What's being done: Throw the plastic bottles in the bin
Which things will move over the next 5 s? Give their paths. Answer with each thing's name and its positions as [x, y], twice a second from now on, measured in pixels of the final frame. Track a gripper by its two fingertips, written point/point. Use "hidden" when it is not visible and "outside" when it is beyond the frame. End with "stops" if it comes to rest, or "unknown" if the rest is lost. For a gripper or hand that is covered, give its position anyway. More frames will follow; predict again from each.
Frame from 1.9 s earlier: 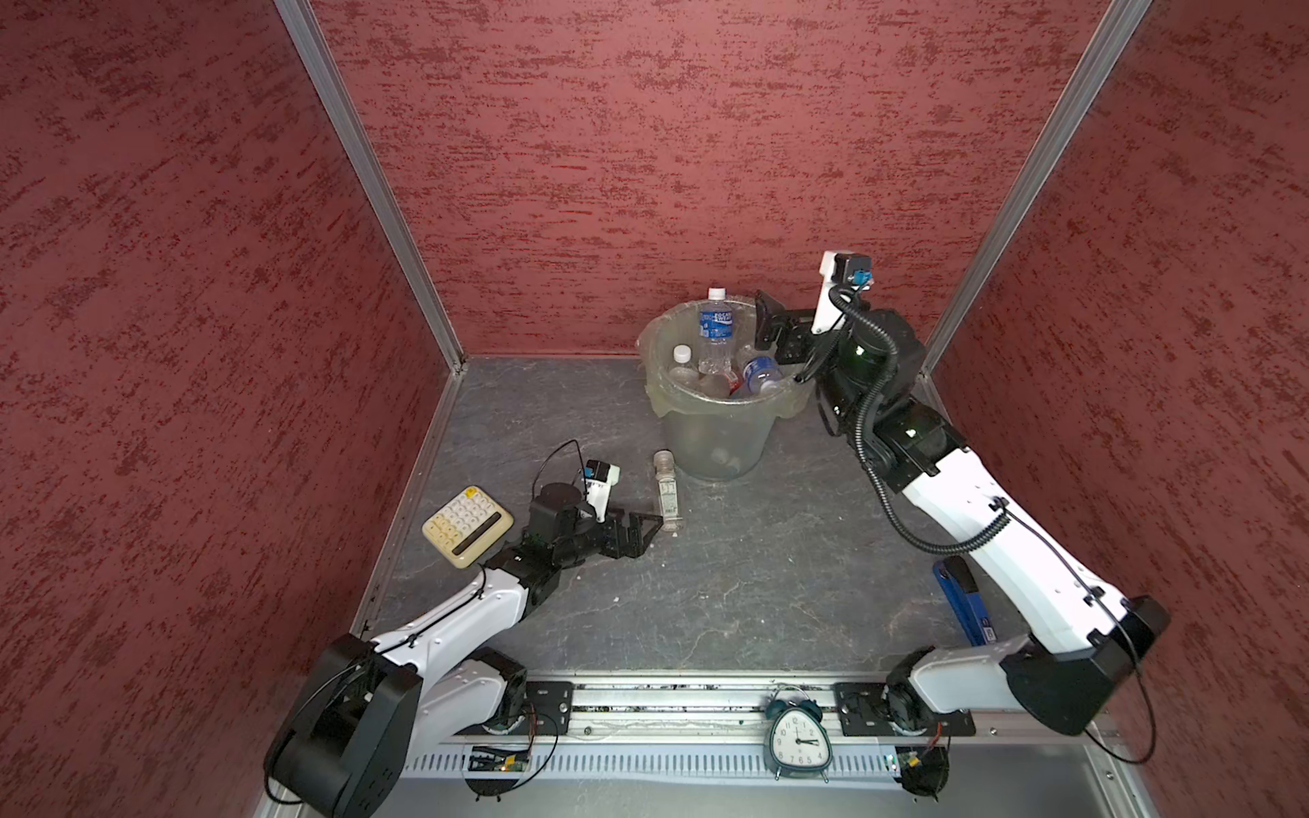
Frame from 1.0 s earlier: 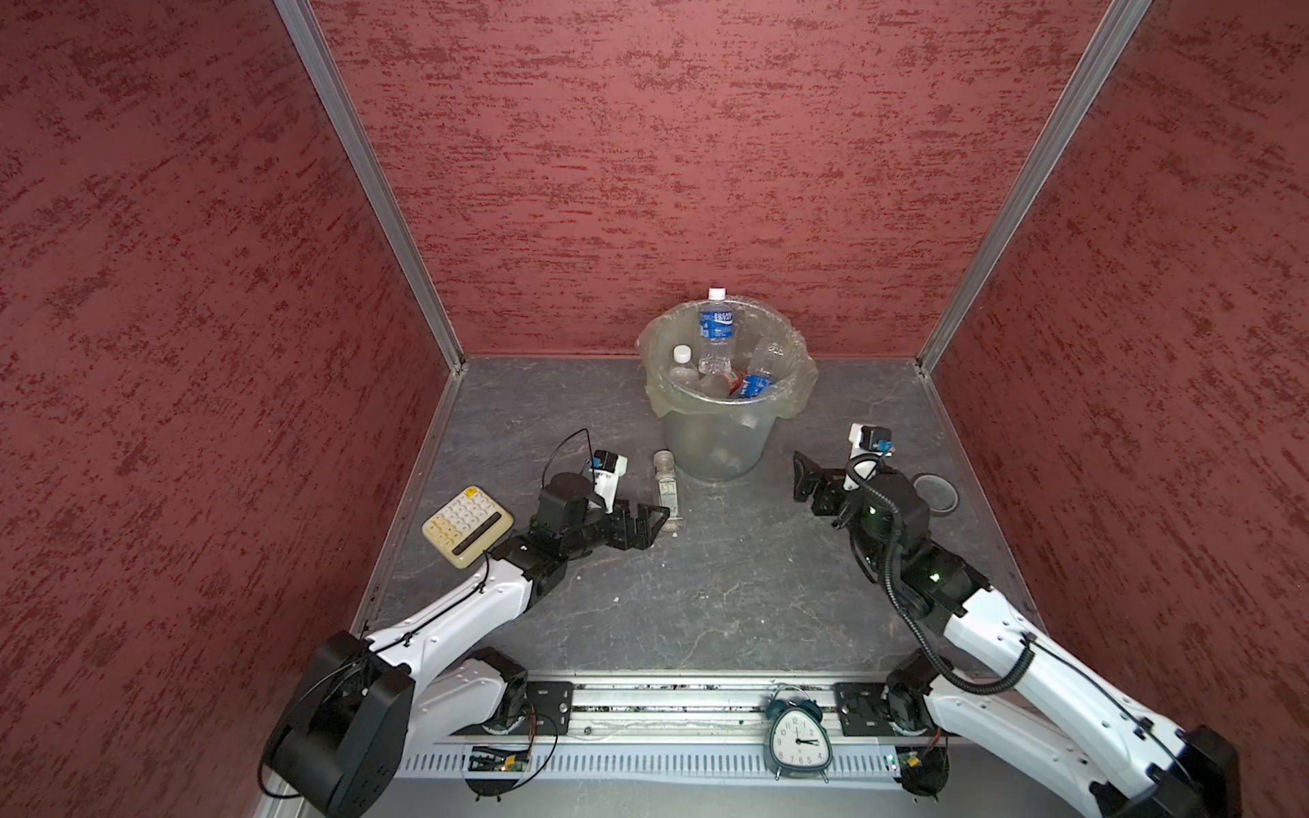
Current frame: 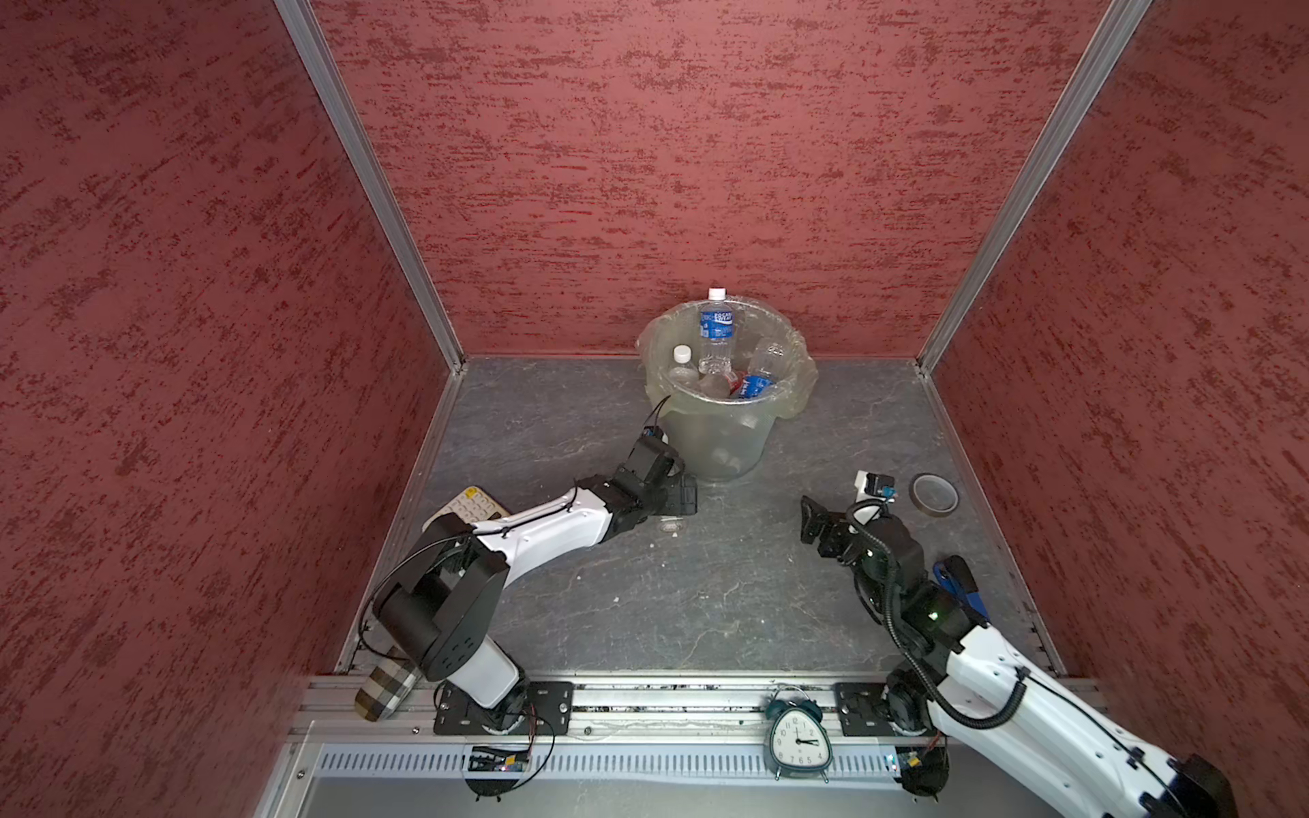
small clear bottle with white-green label: [667, 491] [667, 491] [665, 492] [665, 493] [653, 500] [637, 501] [629, 491] [615, 500] [649, 438] [691, 376] [706, 364]
tall blue-label bottle with white cap: [716, 337] [716, 337] [716, 337] [716, 337] [716, 337] [716, 337] [716, 337] [716, 337] [716, 337] [731, 337] [747, 342]
robot's left gripper: [649, 489]/[695, 490] [643, 493]/[685, 493] [647, 495]/[679, 496] [649, 497]/[675, 498] [636, 509]/[662, 511] [626, 509]/[652, 511] [616, 502]/[642, 506] [602, 515]/[627, 521] [625, 468]/[651, 476] [671, 315]/[716, 314] [654, 324]/[700, 327]

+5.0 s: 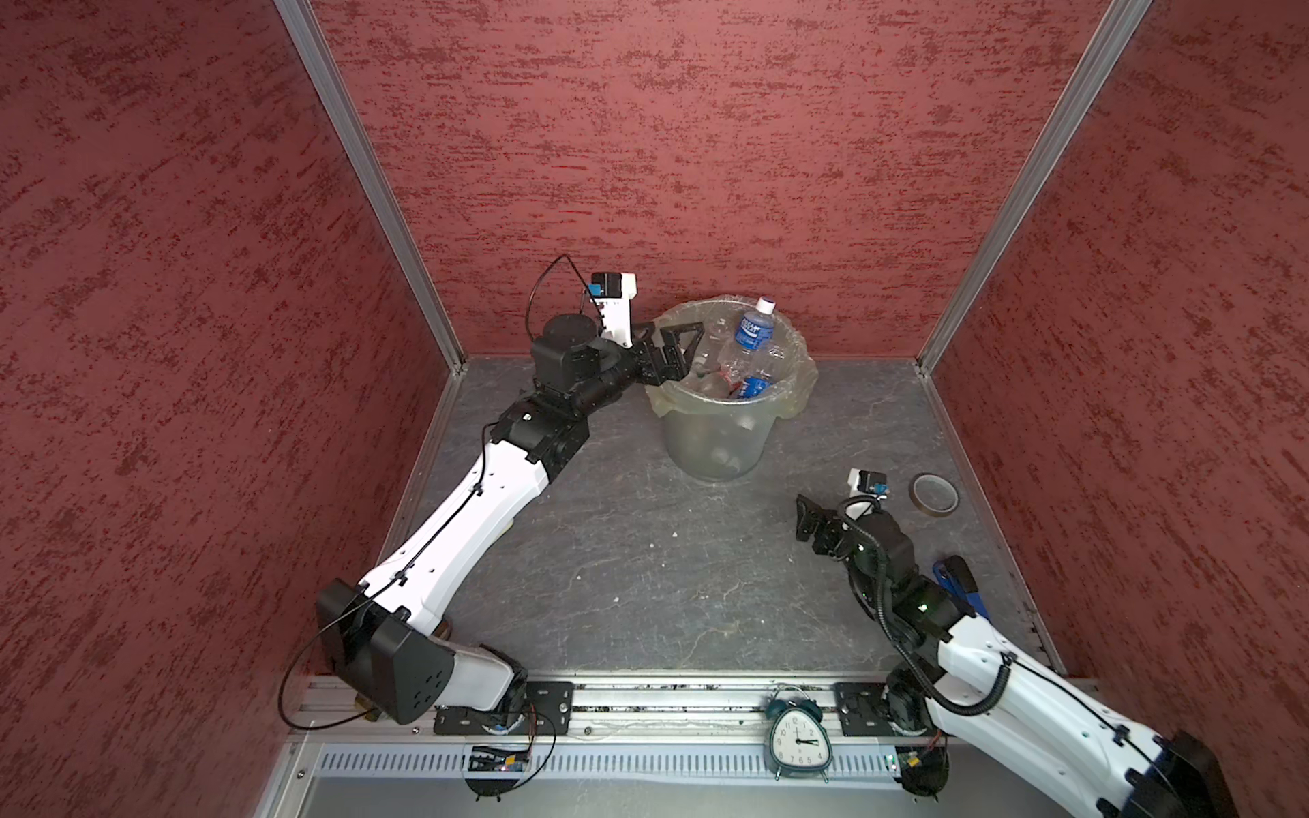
robot's left gripper: [654, 324]/[700, 327] [636, 363]/[681, 366] [621, 412]/[665, 416] [606, 431]/[652, 437] [582, 435]/[633, 447] [534, 446]/[589, 452] [504, 460]/[557, 459] [500, 463]/[549, 460] [514, 460]/[560, 460] stops
robot's right gripper: [799, 497]/[848, 502] [798, 498]/[847, 503] [799, 495]/[848, 500] [813, 451]/[866, 461] [808, 439]/[866, 440] [817, 442]/[875, 442] [824, 441]/[881, 442] [823, 437]/[878, 438] [826, 437]/[881, 438] [841, 441]/[894, 446] [843, 446]/[894, 450]

